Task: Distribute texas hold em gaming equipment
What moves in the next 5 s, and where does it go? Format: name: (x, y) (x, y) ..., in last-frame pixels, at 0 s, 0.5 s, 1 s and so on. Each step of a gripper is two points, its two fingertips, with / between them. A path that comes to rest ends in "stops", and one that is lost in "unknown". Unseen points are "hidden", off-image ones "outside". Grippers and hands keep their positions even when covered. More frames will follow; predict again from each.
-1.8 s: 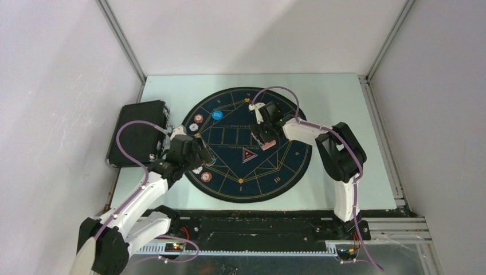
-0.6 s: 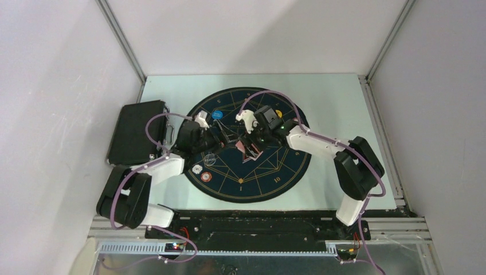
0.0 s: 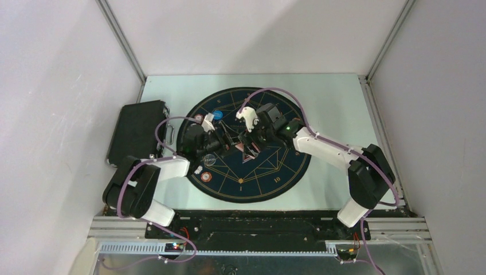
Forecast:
deck of red-backed cards: (248, 148) (250, 147) (250, 147) (251, 147) (252, 150) (253, 149) (253, 149) (253, 149) (253, 150) (254, 150) (257, 154)
robot's left gripper: (240, 147)/(248, 138) (250, 144)/(251, 141) (251, 144)/(251, 143) (252, 145)/(253, 144) (252, 147)/(253, 146) (252, 147)/(253, 146) (253, 145)/(254, 144) (254, 145)/(254, 144) (254, 145)/(254, 144) (253, 148)/(254, 142) (245, 155)/(252, 145)
robot's right gripper: (245, 152)/(253, 141) (244, 151)/(252, 140) (246, 151)/(253, 140) (246, 155)/(256, 141) (246, 156)/(255, 143) (246, 155)/(254, 144) (248, 154)/(256, 142) (248, 155)/(259, 142) (249, 154)/(258, 143) (250, 155)/(260, 143) (252, 159)/(259, 147)

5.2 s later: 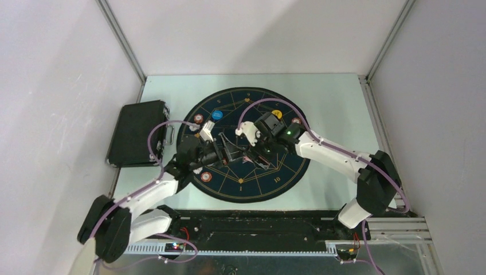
deck of red-backed cards: (259, 157) (263, 163) (262, 164) (261, 165) (261, 165) (261, 165) (262, 164) (262, 163) (264, 162) (269, 156) (276, 149)
red-backed playing card: hidden hidden hidden hidden hidden (257, 164) (257, 163) (256, 163) (251, 159) (237, 151) (218, 147)
robot's left gripper: (239, 158)/(248, 153) (237, 169)/(247, 166) (248, 165)/(256, 162) (254, 166)/(263, 162) (253, 167)/(261, 165) (250, 166)/(258, 165) (248, 164)/(253, 164) (249, 164)/(250, 164) (244, 164)/(244, 164) (231, 155)/(231, 155) (211, 150)/(211, 150)
robot's right gripper: (257, 165)/(264, 152) (264, 172)/(267, 157) (262, 174)/(264, 159) (262, 176)/(264, 161) (262, 176)/(265, 161) (263, 177)/(265, 162) (264, 176)/(267, 161) (264, 174)/(268, 160) (265, 173)/(269, 158) (268, 165)/(274, 152) (275, 152)/(285, 142)

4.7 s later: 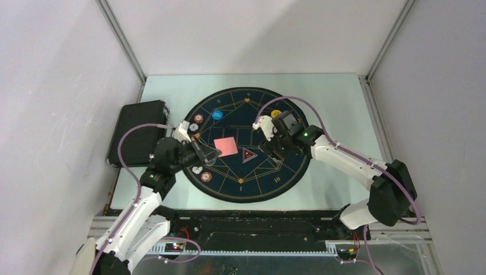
deck of red-backed cards: (273, 151) (279, 147) (282, 143) (291, 140) (296, 139) (296, 139) (297, 139) (295, 140) (284, 146) (272, 154) (267, 158)
red-backed playing card: (226, 147) (211, 147) (220, 135) (254, 93) (270, 83) (273, 89) (273, 96) (272, 100) stops
robot's left gripper: (220, 151)/(220, 151) (207, 151)/(207, 151) (213, 143)/(213, 143) (254, 91)/(254, 91) (268, 83)/(268, 83) (272, 95)/(272, 95) (268, 105)/(269, 103) (256, 112)/(268, 99) (243, 154)/(254, 146) (251, 155)/(258, 152) (259, 156)/(268, 154)
robot's right gripper: (271, 158)/(280, 145) (275, 151)/(286, 141) (277, 147)/(290, 139) (285, 144)/(299, 137) (288, 143)/(303, 137) (289, 143)/(303, 137) (289, 143)/(303, 137) (289, 143)/(303, 137) (275, 156)/(286, 145) (268, 166)/(275, 153) (267, 169)/(273, 156)

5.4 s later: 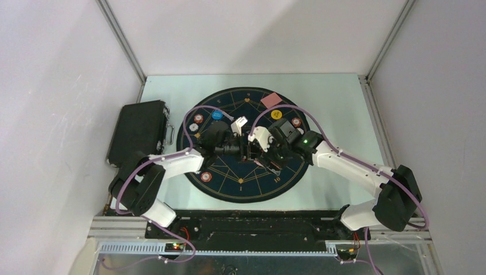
deck of red-backed cards: (267, 158) (267, 158) (267, 158) (267, 157) (267, 157) (268, 156) (270, 155) (277, 150) (285, 144) (292, 139) (296, 137)
red-backed playing card: hidden hidden hidden hidden (260, 155) (258, 152) (253, 147) (252, 139) (251, 130) (255, 107) (262, 89)
robot's left gripper: (259, 160)/(267, 158) (257, 156)/(262, 154) (257, 154)/(258, 154) (254, 154)/(254, 154) (250, 152)/(250, 152) (246, 153)/(246, 153) (242, 147)/(242, 147) (241, 142)/(241, 142) (240, 131)/(240, 131) (242, 103)/(242, 103) (257, 87)/(257, 87)
robot's right gripper: (268, 170)/(274, 157) (268, 170)/(274, 157) (269, 169)/(275, 156) (268, 169)/(275, 156) (266, 167)/(273, 154) (269, 168)/(276, 155) (270, 166)/(278, 154) (272, 161)/(282, 150) (280, 151)/(292, 142) (290, 142)/(304, 136) (292, 141)/(307, 135)

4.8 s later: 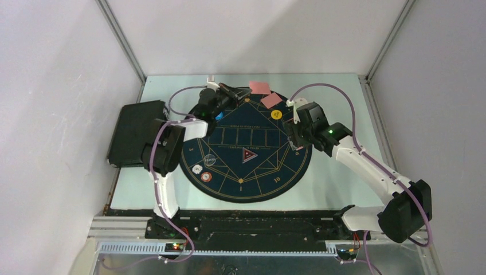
deck of red-backed cards: (296, 137) (297, 137) (297, 137) (290, 140) (275, 148) (268, 156) (267, 157) (267, 157) (268, 156) (269, 155) (273, 153)
red-backed playing card: (260, 88) (268, 92) (269, 101) stops
robot's left gripper: (251, 90)/(251, 90) (261, 91)/(261, 91) (261, 103)/(261, 102) (243, 114)/(252, 100) (244, 149)/(254, 143) (251, 153)/(260, 150) (257, 154)/(267, 152) (259, 156)/(264, 155) (257, 154)/(261, 154) (252, 152)/(253, 152) (246, 150)/(246, 150)
robot's right gripper: (292, 141)/(306, 135) (292, 141)/(307, 134) (293, 141)/(307, 134) (291, 144)/(305, 137) (275, 159)/(285, 147) (270, 167)/(277, 154) (269, 168)/(276, 154) (269, 168)/(277, 155) (270, 168)/(277, 155) (271, 168)/(278, 154) (273, 163)/(282, 150)

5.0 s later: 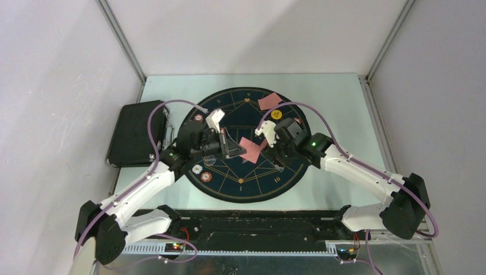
deck of red-backed cards: (273, 153) (280, 144) (285, 139) (286, 139) (286, 138) (287, 138) (287, 138) (284, 140) (282, 142) (277, 147) (271, 153)
red-backed playing card: (249, 150) (239, 161) (245, 160) (239, 165) (221, 171) (205, 159) (190, 149) (191, 150) (192, 152) hidden hidden
robot's left gripper: (245, 151)/(245, 151) (235, 161)/(235, 161) (242, 160)/(242, 160) (235, 165)/(235, 165) (220, 167)/(220, 167) (192, 154)/(192, 154) (188, 150)/(188, 149) (180, 160)/(188, 147) (184, 148)/(198, 134) (236, 148)/(247, 144) (255, 148)/(264, 146)
robot's right gripper: (273, 163)/(282, 150) (280, 151)/(292, 141) (284, 147)/(297, 138) (284, 146)/(298, 137) (285, 146)/(299, 137) (286, 145)/(300, 137) (286, 145)/(300, 137) (286, 146)/(300, 138) (283, 149)/(295, 139) (272, 162)/(281, 150) (269, 167)/(277, 154)

